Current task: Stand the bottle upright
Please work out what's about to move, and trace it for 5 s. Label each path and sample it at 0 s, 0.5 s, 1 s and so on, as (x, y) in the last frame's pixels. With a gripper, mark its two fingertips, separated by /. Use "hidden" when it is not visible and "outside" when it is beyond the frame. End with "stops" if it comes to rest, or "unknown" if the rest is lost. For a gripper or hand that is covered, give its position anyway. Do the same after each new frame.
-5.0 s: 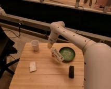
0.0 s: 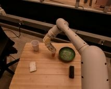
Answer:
clear plastic bottle with white label: (50, 46) (51, 46) (51, 46) (51, 46) (52, 46) (52, 46) (52, 46) (52, 45) (48, 44) (45, 44) (44, 45)
robot's right gripper: (45, 41)/(45, 41) (45, 41)/(45, 41) (46, 41)/(46, 41) (46, 41)/(46, 41) (47, 41)/(47, 41) (47, 41)/(47, 41) (47, 41)/(47, 41) (48, 41)/(47, 41) (42, 40)/(42, 39) (40, 40)/(40, 40) (41, 42)/(41, 40)

